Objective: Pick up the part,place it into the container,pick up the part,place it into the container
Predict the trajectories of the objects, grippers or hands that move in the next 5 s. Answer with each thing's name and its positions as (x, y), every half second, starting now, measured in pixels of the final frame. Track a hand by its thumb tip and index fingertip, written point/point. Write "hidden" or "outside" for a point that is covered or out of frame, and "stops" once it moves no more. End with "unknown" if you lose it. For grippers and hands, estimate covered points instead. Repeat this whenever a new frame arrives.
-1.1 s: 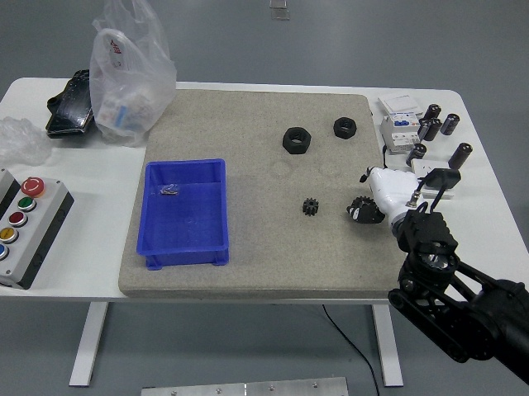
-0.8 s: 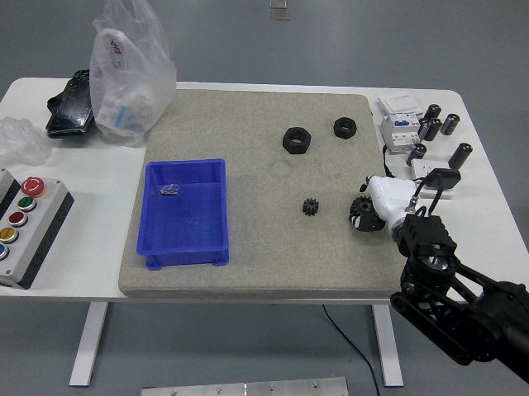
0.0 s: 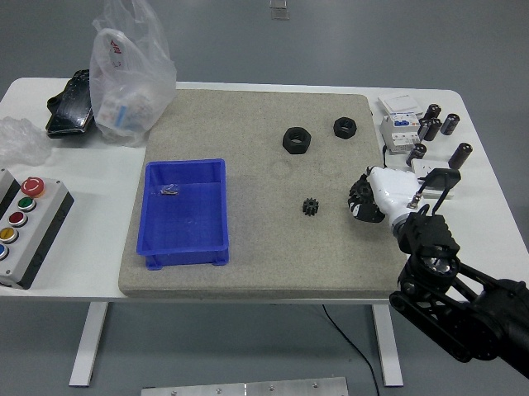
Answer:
large black gear: (361, 196) (285, 158) (193, 175) (184, 213) (190, 211) (204, 191) (198, 204) stops
white and black robot hand: (351, 205)/(360, 182) (279, 171)/(286, 141) (193, 193)/(187, 160) (184, 229)/(175, 196) (189, 227)/(181, 196) (205, 199)/(200, 166) (215, 179)/(209, 141) (227, 168)/(222, 128) (261, 161)/(260, 122) (295, 194)/(294, 161) (307, 217)/(306, 186)

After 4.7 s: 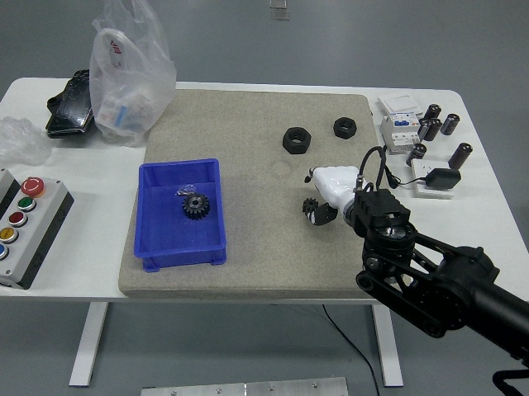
small black gear: (310, 206) (310, 206) (311, 206) (305, 192) (253, 189) (199, 192) (198, 203) (203, 210) (207, 217) (209, 222) (209, 222)
white and black robot hand: (307, 212)/(306, 181) (307, 220)/(307, 190) (313, 218)/(311, 196) (310, 201)/(305, 182) (262, 200)/(251, 179) (212, 205)/(196, 181) (209, 214)/(193, 192) (210, 213)/(193, 167) (269, 160)/(274, 117) (366, 107)/(385, 75) (485, 65)/(499, 49)

